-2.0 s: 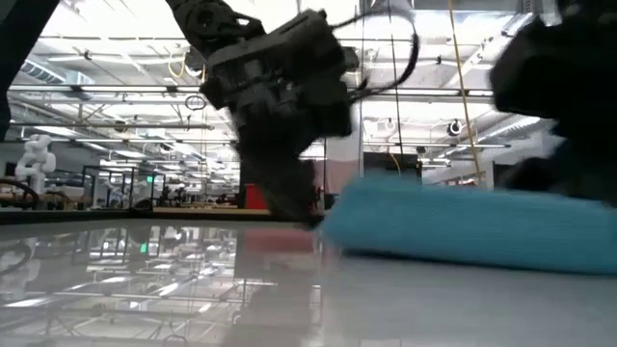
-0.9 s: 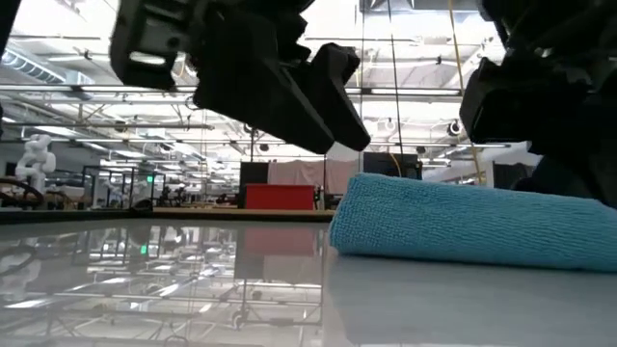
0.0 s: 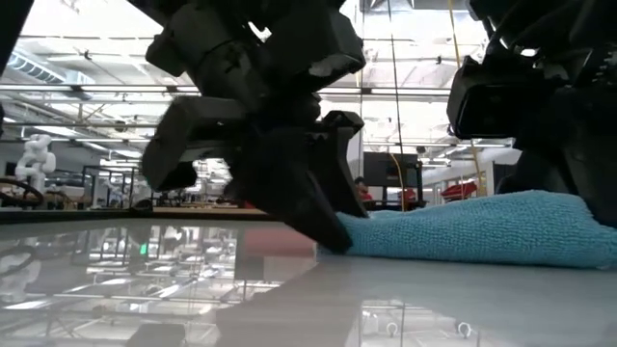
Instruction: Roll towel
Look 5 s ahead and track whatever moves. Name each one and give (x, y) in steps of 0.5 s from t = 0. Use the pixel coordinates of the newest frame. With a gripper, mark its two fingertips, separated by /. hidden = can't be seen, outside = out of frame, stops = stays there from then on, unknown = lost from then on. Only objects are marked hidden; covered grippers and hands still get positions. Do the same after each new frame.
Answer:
blue towel: (474, 230) (484, 211) (449, 214) (429, 216) (402, 219) (388, 221) (418, 218) (405, 202) (406, 204) (408, 206) (409, 210)
robot's left gripper: (363, 231)/(340, 247) (350, 231)/(349, 231) (347, 221)/(346, 220) (353, 209)/(353, 208) (339, 206)/(339, 205) (328, 206)/(327, 204) (318, 184)/(311, 168) (329, 146)/(311, 143) (342, 163)/(312, 163) (338, 221)/(322, 225) (334, 215)/(331, 215)
robot's right gripper: (614, 231)/(613, 232) outside/(615, 174) (590, 76)/(538, 115) (539, 178)/(493, 169) (484, 243)/(459, 224) (460, 255)/(458, 254) (492, 235)/(492, 235) (469, 182)/(468, 182) (450, 170)/(450, 171) (456, 175)/(456, 179) (475, 174)/(469, 197)

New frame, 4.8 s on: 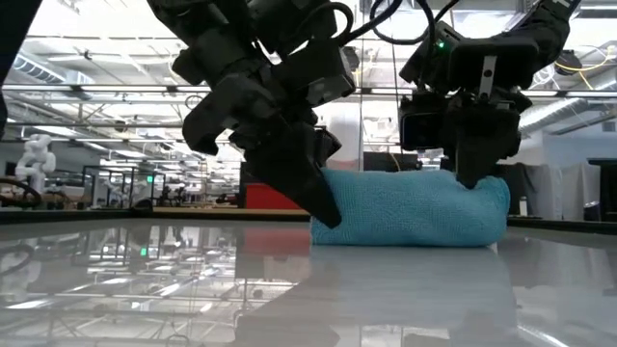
blue towel: (409, 207) (409, 213) (407, 212) (401, 214) (400, 217) (398, 220) (399, 223) (399, 224) (403, 227) (414, 216) (425, 206)
robot's left gripper: (339, 216)/(338, 216) (321, 238)/(319, 237) (322, 231)/(320, 229) (314, 228)/(312, 225) (311, 219)/(309, 216) (312, 223)/(296, 191) (305, 176)/(277, 164) (329, 180)/(297, 192) (330, 233)/(301, 249) (336, 242)/(334, 242) (336, 200)/(333, 197)
robot's right gripper: (462, 186)/(461, 199) (486, 142)/(465, 178) (503, 151)/(461, 158) (496, 181)/(452, 179) (489, 250)/(453, 238) (490, 261)/(486, 262) (504, 268)/(500, 270) (488, 254)/(485, 257) (483, 252)/(480, 256) (485, 220)/(472, 234) (540, 150)/(485, 171)

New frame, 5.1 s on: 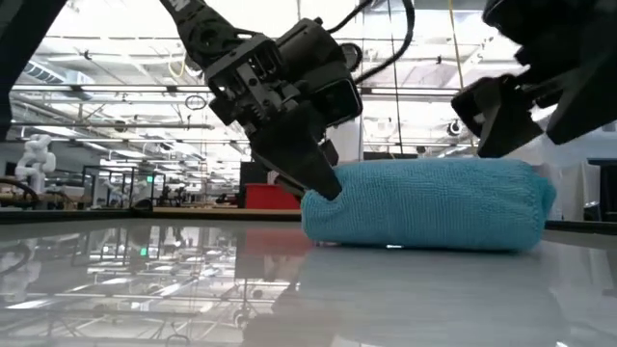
blue towel: (427, 204) (446, 211) (442, 215) (461, 218) (474, 219) (475, 218) (482, 222) (493, 221) (505, 211) (496, 214) (486, 216)
robot's left gripper: (337, 199)/(335, 195) (353, 208)/(352, 203) (364, 194)/(364, 189) (372, 209)/(363, 172) (386, 145)/(367, 119) (382, 150)/(353, 150) (397, 195)/(372, 209) (390, 233)/(375, 244) (379, 233)/(377, 233) (372, 222)/(371, 221) (375, 207)/(373, 206)
robot's right gripper: (544, 140)/(484, 159) (553, 197)/(494, 195) (523, 247)/(503, 244) (547, 265)/(544, 266) (556, 270)/(555, 272) (555, 266)/(554, 268) (551, 256)/(550, 259) (569, 235)/(564, 243) outside/(577, 188) (615, 75)/(540, 111) (592, 230)/(542, 234)

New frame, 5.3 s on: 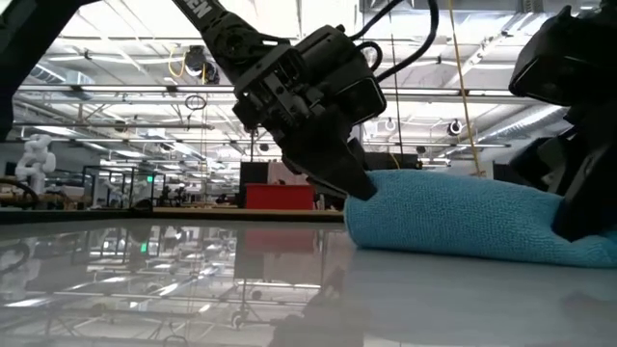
blue towel: (480, 218) (424, 220) (384, 220) (370, 217) (355, 215) stops
robot's left gripper: (370, 194)/(369, 192) (342, 220)/(341, 219) (309, 232)/(308, 231) (301, 223)/(300, 222) (296, 194)/(286, 179) (305, 87)/(296, 68) (254, 6)/outside (193, 62)/(197, 41) (177, 102)/(182, 82) (165, 123)/(168, 102) (164, 134)/(165, 113)
robot's right gripper: (572, 249)/(559, 250) (511, 259)/(507, 258) (435, 250)/(432, 248) (403, 242)/(402, 242) (404, 209)/(395, 211) (408, 113)/(398, 124) (474, 9)/(458, 31) outside/(522, 13) outside/(529, 21) (540, 2)/(526, 22) (512, 36)/(503, 55)

